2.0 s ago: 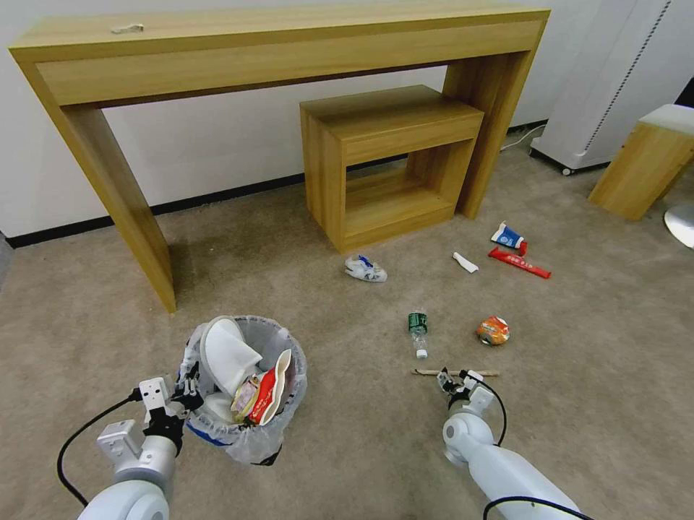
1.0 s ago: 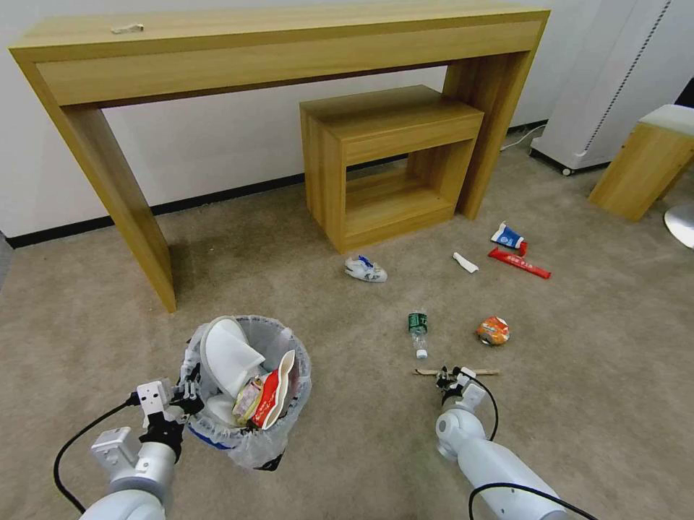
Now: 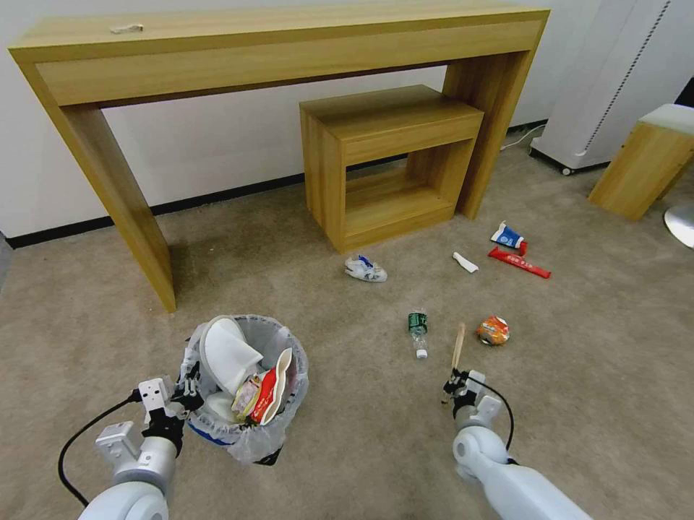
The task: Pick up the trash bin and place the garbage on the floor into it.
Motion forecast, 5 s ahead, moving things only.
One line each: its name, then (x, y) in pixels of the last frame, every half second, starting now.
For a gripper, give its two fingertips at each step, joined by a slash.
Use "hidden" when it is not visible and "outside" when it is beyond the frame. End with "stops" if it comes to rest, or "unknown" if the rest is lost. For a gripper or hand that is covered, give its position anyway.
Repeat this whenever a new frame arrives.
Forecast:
trash bin with plastic liner: (245, 387) (249, 385) (251, 375) (252, 367) (255, 368) (257, 371) (258, 372) (255, 370) (252, 369) stops
long tan stick: (454, 363) (391, 246) (331, 242) (276, 241) (246, 253) (240, 267) (229, 272) hidden hidden hidden hidden
robot's left gripper: (198, 366)/(199, 366) (202, 362)/(203, 361) (201, 352)/(202, 352) (201, 344)/(203, 344) (203, 342)/(205, 342) (206, 343)/(208, 343) (206, 344)/(208, 343) (207, 342)/(208, 342) (199, 340)/(201, 340) stops
robot's right gripper: (455, 370)/(455, 370) (399, 263)/(399, 263) (315, 237)/(315, 237) (297, 263)/(297, 263) (267, 274)/(267, 274) (268, 286)/(268, 286) (250, 290)/(250, 290) (256, 301)/(256, 301) (276, 285)/(261, 310) (346, 241)/(307, 264) (442, 243)/(400, 247)

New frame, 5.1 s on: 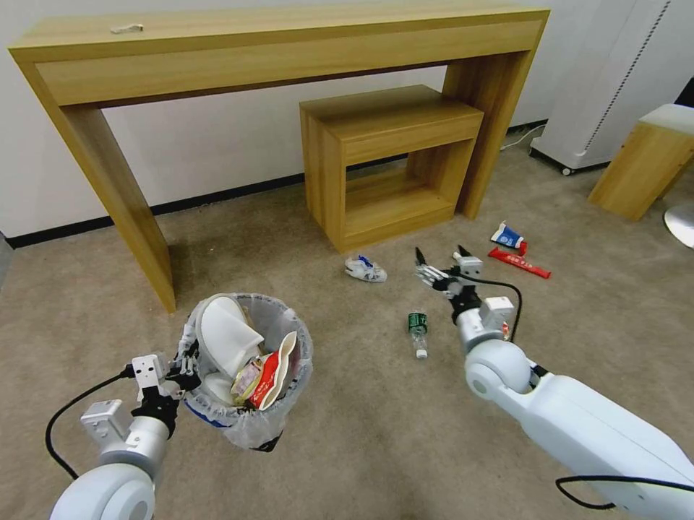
plastic bottle with green label: (419, 331) (419, 331) (419, 334) (421, 348) (425, 364) (429, 380) (429, 383) (429, 383) (429, 383) (429, 382) (426, 367)
crumpled white and blue plastic bag: (365, 270) (365, 270) (366, 272) (367, 281) (368, 292) (368, 303) stops
robot's right gripper: (459, 247)/(416, 249) (498, 273)/(453, 275) (511, 281)/(464, 282) (509, 282)/(463, 283) (503, 283)/(458, 285) (499, 285)/(454, 288) (489, 313)/(447, 317) (480, 381)/(441, 379) (459, 395)/(424, 396) (443, 390)/(422, 392) (434, 385)/(428, 386)

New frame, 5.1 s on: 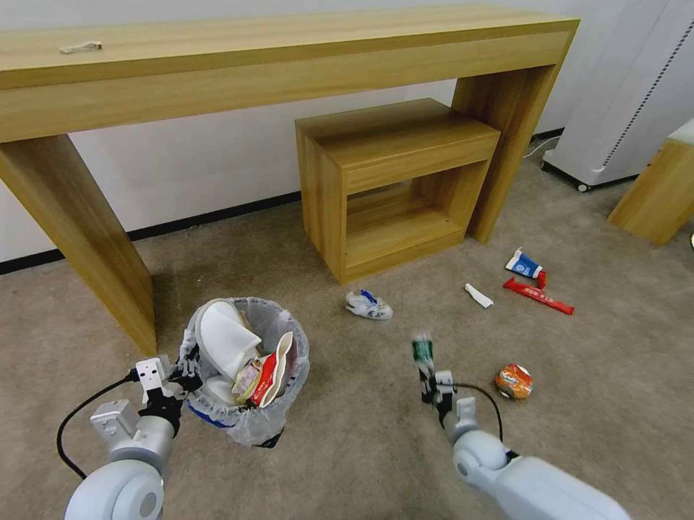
plastic bottle with green label: (425, 363) (362, 247) (269, 256) (260, 300) (264, 312) (263, 310) (260, 310) (259, 316) stops
robot's right gripper: (425, 366)/(419, 367) (360, 260)/(353, 264) (273, 278)/(267, 287) (273, 315)/(268, 323) (274, 321)/(270, 329) (281, 311)/(267, 339) (296, 275)/(267, 316) (395, 240)/(357, 257) (489, 256)/(448, 262) (489, 261)/(447, 268) (488, 262)/(446, 270)

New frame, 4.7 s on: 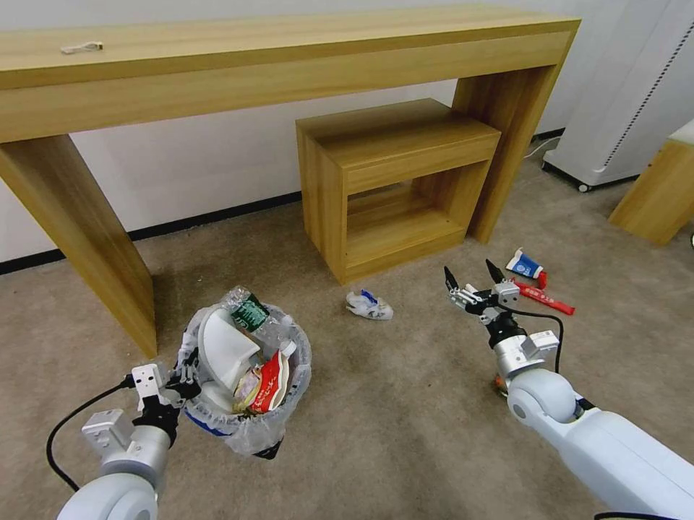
crumpled white and blue plastic bag: (369, 305) (369, 309) (370, 315) (371, 326) (373, 340) (374, 349) (374, 350) (374, 350) (373, 350) (369, 350) (367, 350)
robot's right gripper: (488, 262)/(446, 269) (485, 263)/(445, 271) (479, 264)/(442, 272) (476, 263)/(441, 271) (475, 262)/(440, 271) (469, 274)/(430, 285) (446, 312)/(413, 320) (426, 344)/(397, 358) (398, 343)/(374, 359) (384, 347)/(362, 364) (380, 352)/(370, 360)

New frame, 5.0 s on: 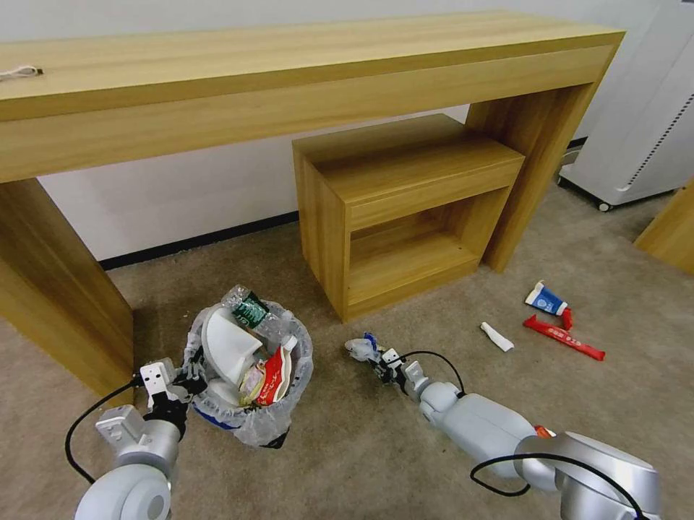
trash bin with plastic liner: (249, 372) (247, 373) (248, 373) (247, 369) (246, 367) (245, 367) (245, 369) (245, 371) (249, 376) (254, 388) (254, 399)
plastic bottle with green label: (259, 316) (256, 317) (258, 317) (258, 313) (257, 310) (257, 309) (258, 311) (258, 313) (262, 319) (267, 330) (267, 339)
crumpled white and blue plastic bag: (367, 350) (368, 340) (330, 275) (257, 283) (227, 329) (228, 357) (238, 368) (249, 378) (255, 387) (257, 396) (256, 401)
robot's left gripper: (202, 350)/(203, 350) (201, 352)/(203, 351) (202, 353)/(203, 352) (200, 345)/(202, 345) (199, 342)/(200, 342) (198, 342)/(199, 342) (197, 344)/(198, 344) (197, 347)/(198, 347) (200, 349)/(201, 348) (210, 366)/(212, 366) (209, 374)/(210, 374)
robot's right gripper: (380, 352)/(370, 360) (375, 354)/(375, 354) (353, 284)/(353, 284) (263, 298)/(263, 298) (244, 352)/(244, 352) (249, 365)/(247, 368) (260, 342)/(245, 373) (281, 314)/(255, 359) (282, 306)/(257, 348) (286, 293)/(261, 331) (305, 273)/(280, 307)

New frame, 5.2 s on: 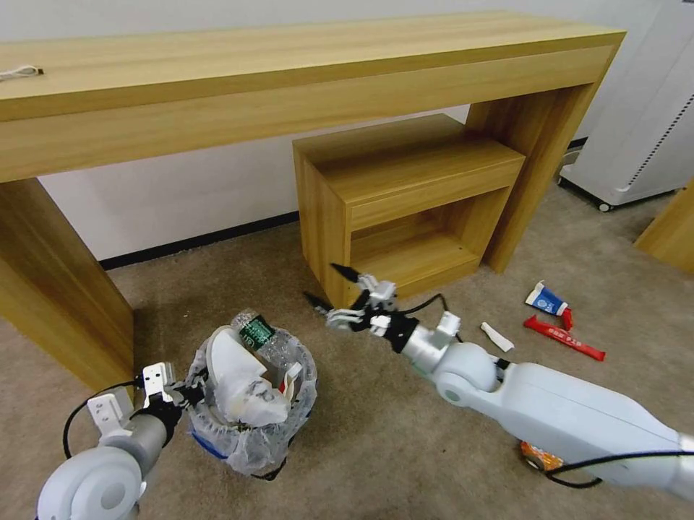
crumpled white and blue plastic bag: (256, 402) (264, 402) (269, 401) (269, 399) (269, 397) (269, 397) (270, 398) (271, 399) (271, 401) stops
robot's right gripper: (333, 267)/(307, 296) (430, 236)/(392, 256) (455, 243)/(416, 261) (471, 250)/(431, 266) (473, 259)/(436, 272) (473, 260)/(438, 272) (475, 258)/(440, 270) (474, 259)/(439, 272) (476, 261)/(441, 275) (482, 269)/(446, 283) (481, 269)/(444, 283)

